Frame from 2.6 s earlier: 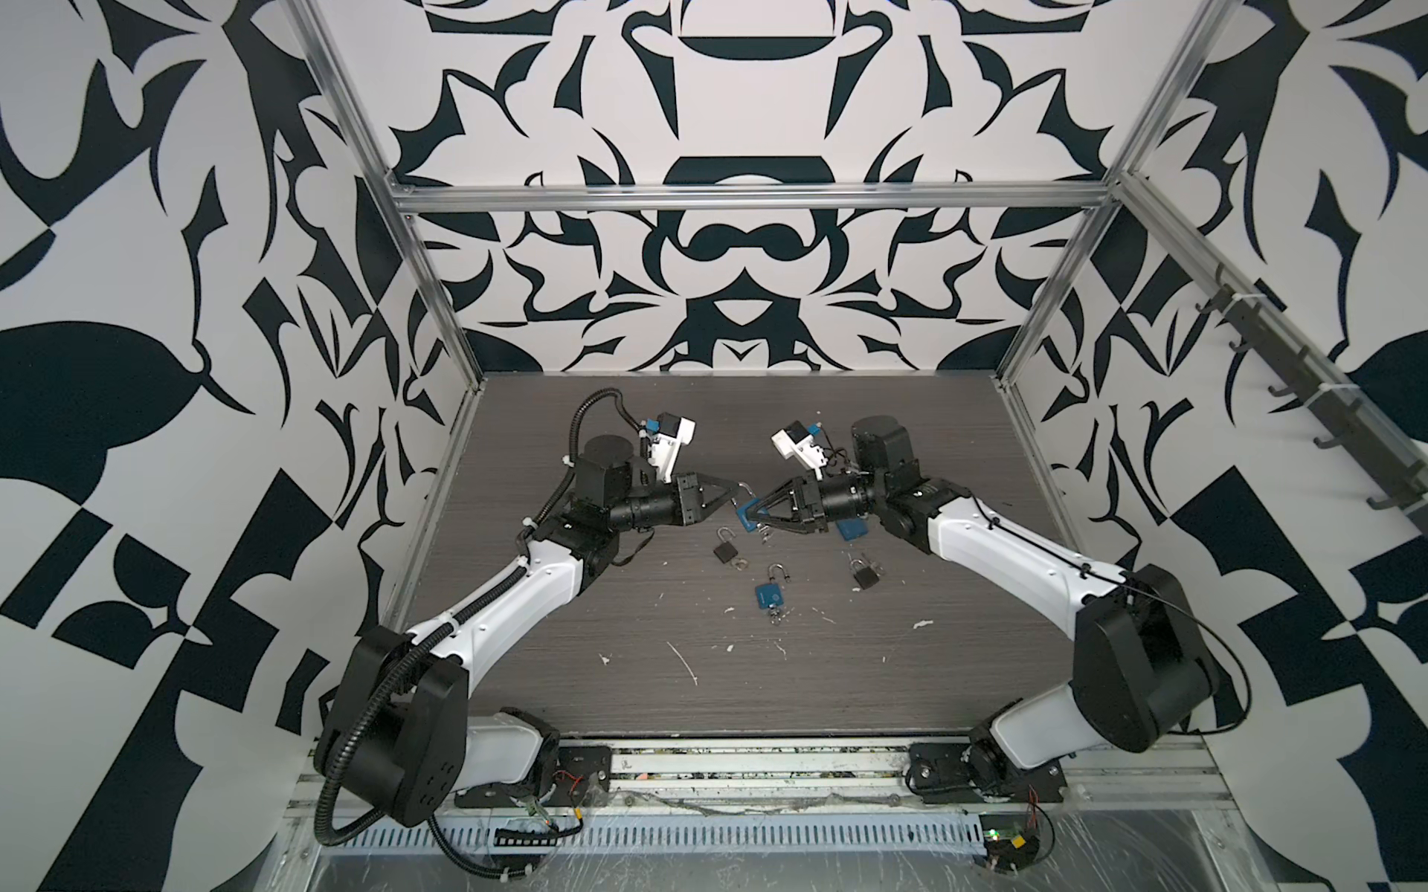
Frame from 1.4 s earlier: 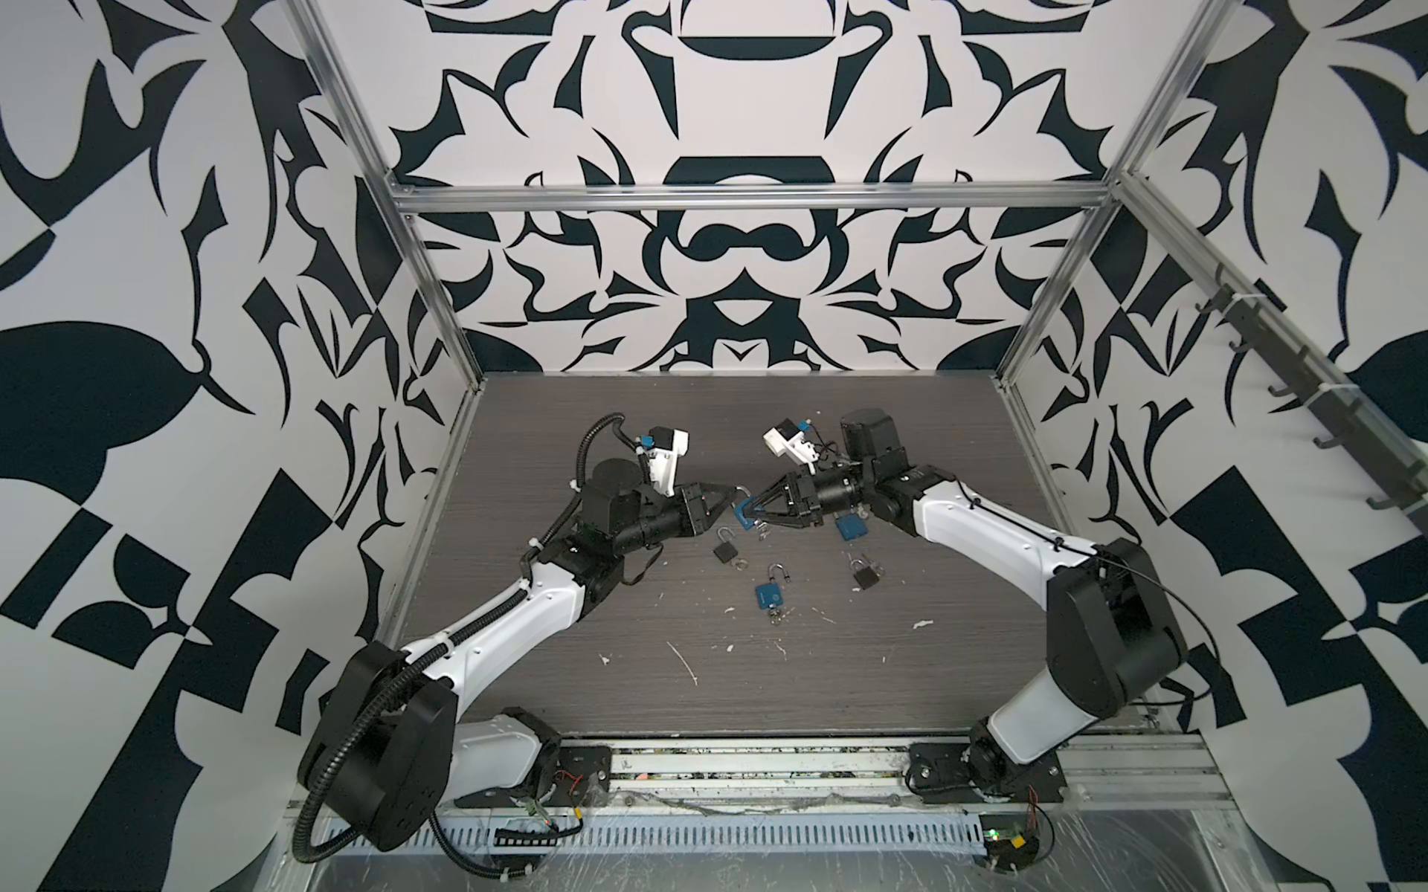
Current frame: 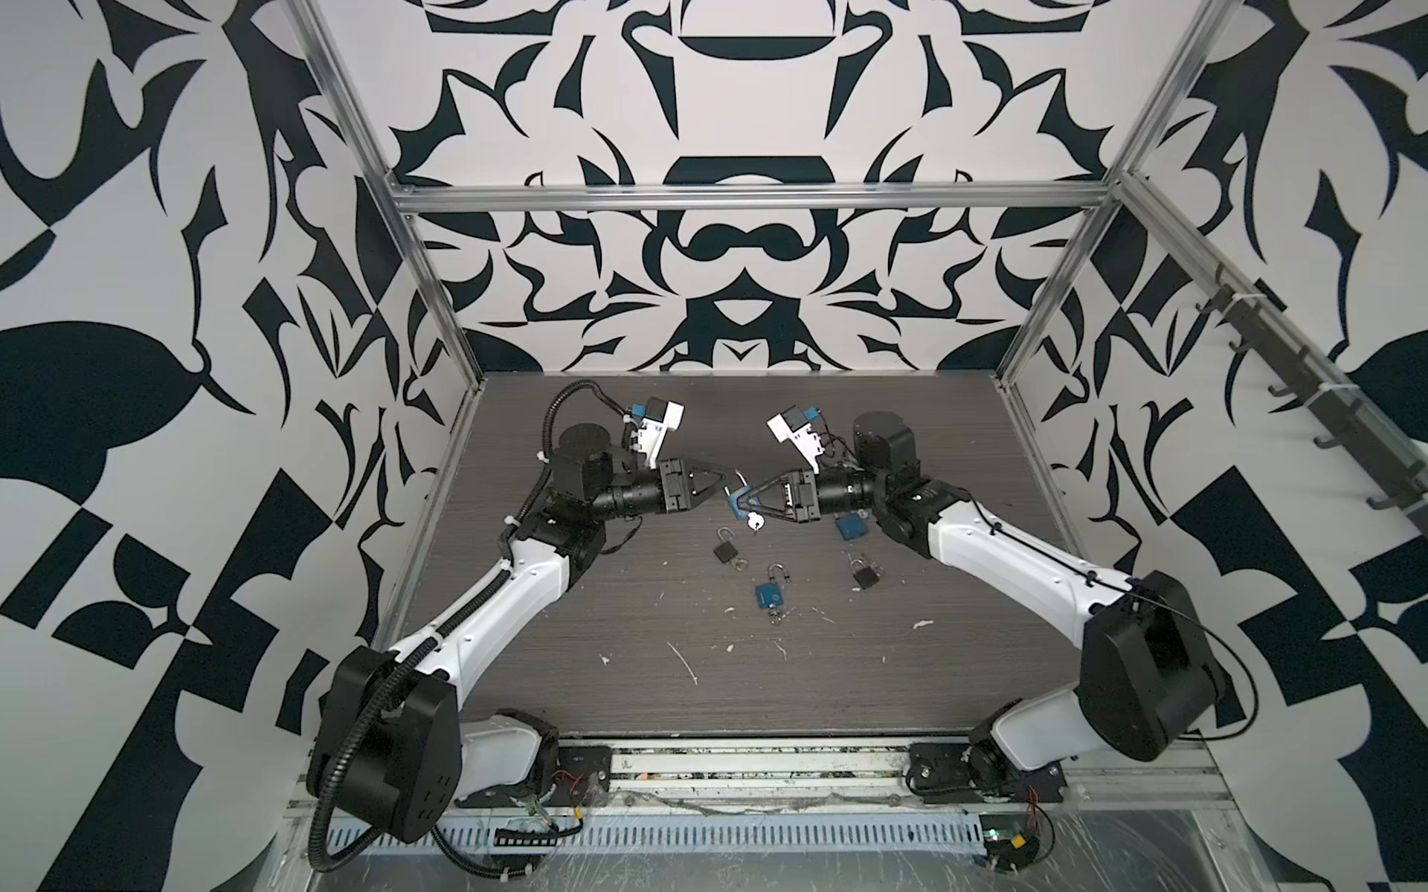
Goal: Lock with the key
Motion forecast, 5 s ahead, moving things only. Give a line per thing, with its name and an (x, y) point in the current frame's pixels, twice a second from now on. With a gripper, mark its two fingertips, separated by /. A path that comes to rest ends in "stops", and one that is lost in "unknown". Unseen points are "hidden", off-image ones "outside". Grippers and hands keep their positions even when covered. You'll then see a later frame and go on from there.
blue padlock: (741, 497) (741, 496) (743, 493) (733, 486) (721, 478) (721, 477) (719, 476) (713, 475) (694, 464) (692, 469) (736, 489)
small silver key: (754, 520) (754, 520) (758, 518) (750, 510) (739, 500) (737, 500) (735, 498) (730, 497) (728, 501) (756, 496) (807, 485)
robot's left gripper: (732, 477)/(736, 476) (735, 479)/(738, 478) (736, 479)/(737, 478) (710, 463)/(711, 463) (708, 461)/(709, 461) (709, 461)/(709, 460) (708, 461)/(709, 460) (700, 461)/(701, 461) (680, 452)/(681, 452) (668, 447)/(669, 447) (731, 477)/(732, 476)
robot's right gripper: (740, 502)/(741, 502) (740, 502)/(740, 501) (739, 501)/(740, 501) (745, 504)/(749, 506) (743, 498)/(745, 500) (736, 501)/(738, 502) (735, 496)/(735, 496) (734, 496)/(734, 496) (731, 496)/(731, 496) (752, 508)/(752, 508) (820, 482)/(820, 482)

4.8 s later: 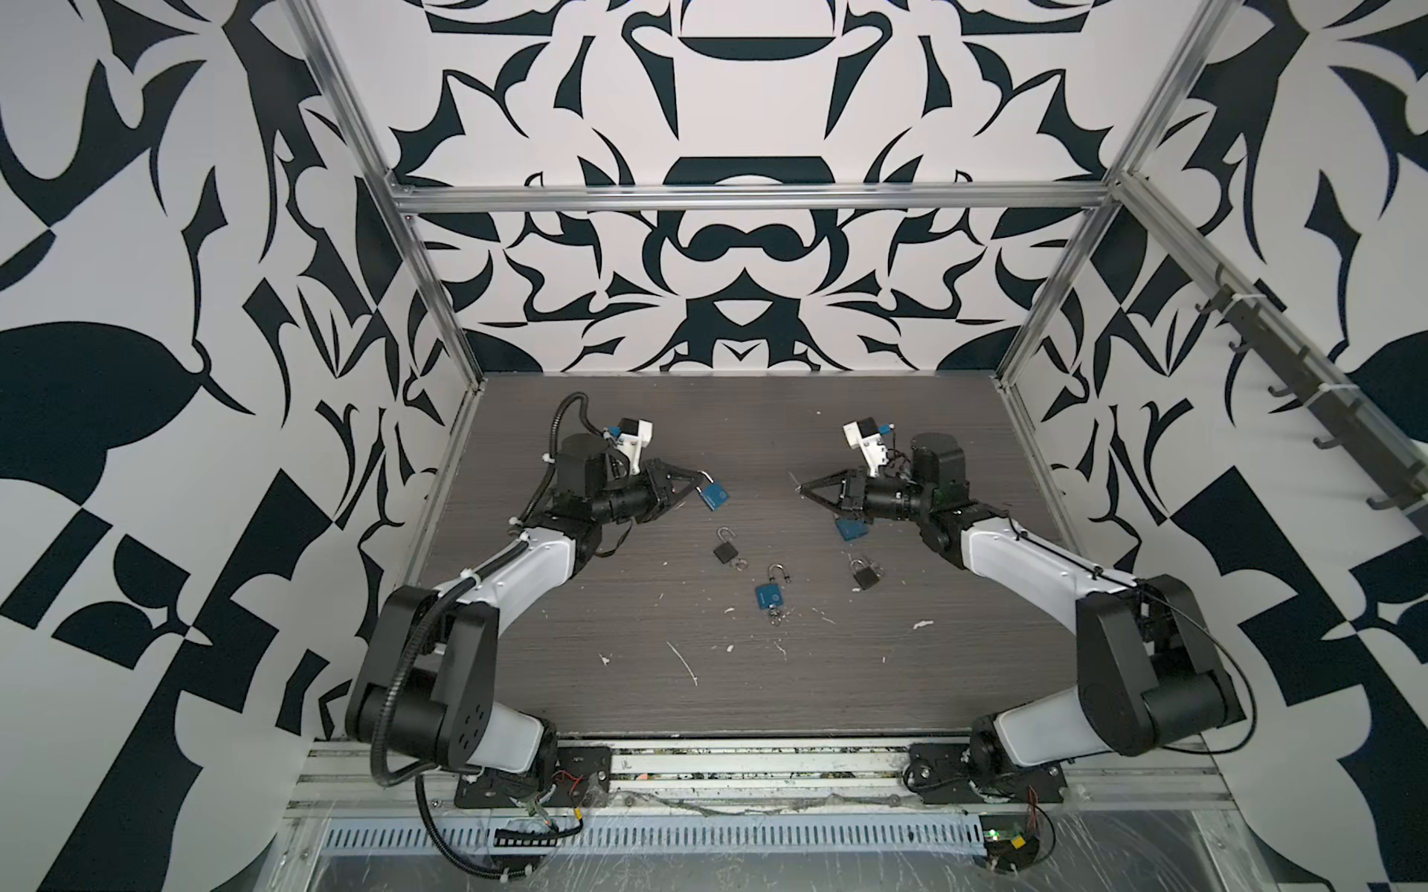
blue padlock: (712, 493) (772, 484) (790, 489) (789, 502) stops
robot's left gripper: (702, 478)/(702, 477) (764, 470)/(765, 469) (787, 474)/(788, 473) (785, 490)/(786, 489) (776, 492)/(784, 487) (745, 473)/(753, 467) (748, 455)/(755, 449) (742, 461)/(750, 455) (704, 475)/(715, 470) (679, 490)/(695, 487) (679, 497)/(695, 493)
robot's right gripper: (801, 490)/(801, 490) (827, 490)/(827, 490) (824, 490)/(824, 490) (823, 490)/(823, 490) (821, 488)/(821, 488) (810, 497)/(810, 497) (804, 500)/(807, 502) (809, 495)/(814, 498) (783, 540)/(790, 539) (777, 590)/(797, 584) (757, 593)/(780, 584)

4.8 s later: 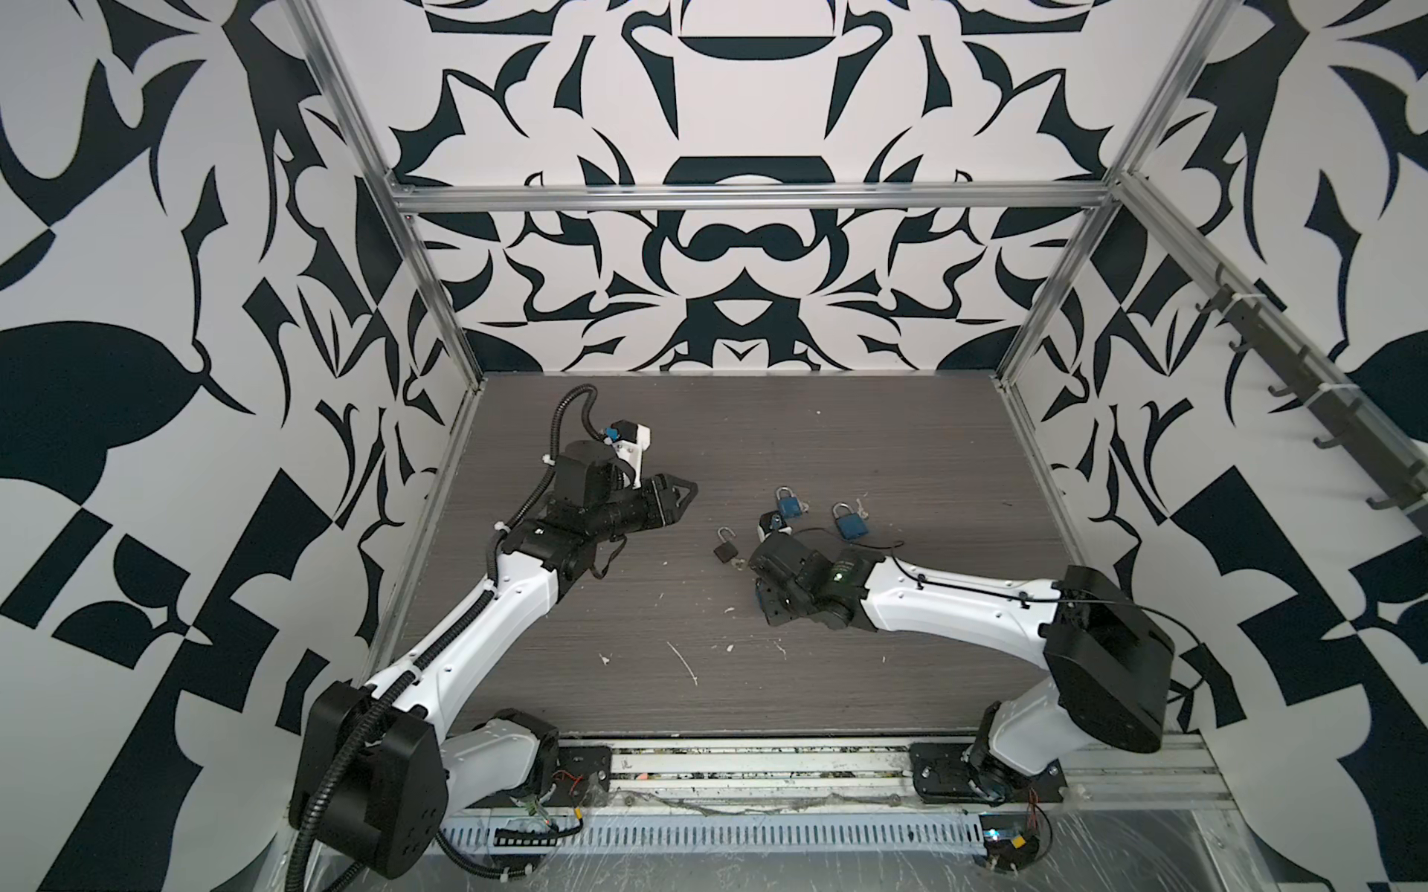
robot's left gripper: (680, 491)/(696, 488) (677, 496)/(693, 492) (676, 496)/(693, 493) (678, 499)/(694, 495) (678, 498)/(693, 495) (682, 495)/(697, 492) (699, 490)/(711, 488) (727, 511)/(738, 510) (767, 532)/(777, 531) (782, 525)/(790, 524) (787, 529)/(795, 528)
robot's right gripper: (766, 593)/(789, 585) (751, 600)/(775, 591) (756, 601)/(780, 592) (758, 596)/(780, 589) (758, 593)/(777, 588) (761, 562)/(781, 555) (783, 546)/(803, 536) (786, 563)/(804, 551) (778, 565)/(795, 553) stops

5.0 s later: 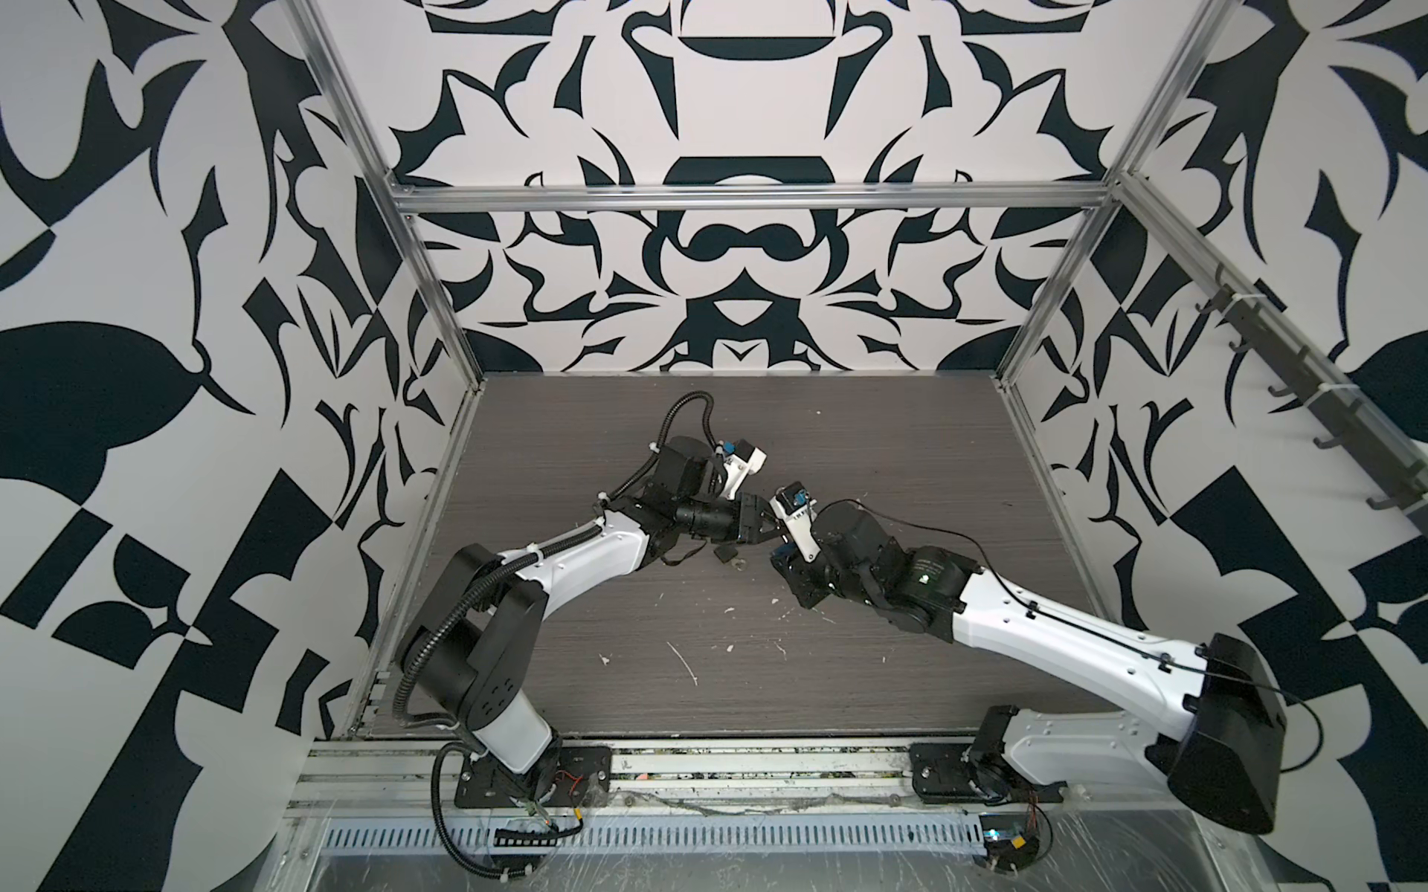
blue padlock: (783, 553) (783, 551) (770, 522) (783, 508) (783, 508) (781, 504) (779, 504) (776, 504) (779, 511) (771, 522) (766, 527)
robot's left gripper: (787, 529)/(795, 528) (798, 529)/(798, 529) (779, 499)/(780, 499) (780, 490)/(781, 490) (783, 495)/(783, 494) (784, 491)/(784, 490) (784, 490)/(785, 489) (785, 488)/(785, 487) (742, 461)/(750, 455) (756, 479)/(763, 478) (760, 491)/(765, 490)
robot's right gripper: (774, 561)/(791, 549) (773, 559)/(791, 547) (781, 539)/(806, 529) (790, 527)/(810, 518) (783, 522)/(801, 512) (777, 517)/(788, 511) (775, 518)/(786, 511) (778, 513)/(781, 511) (777, 523)/(780, 521) stops

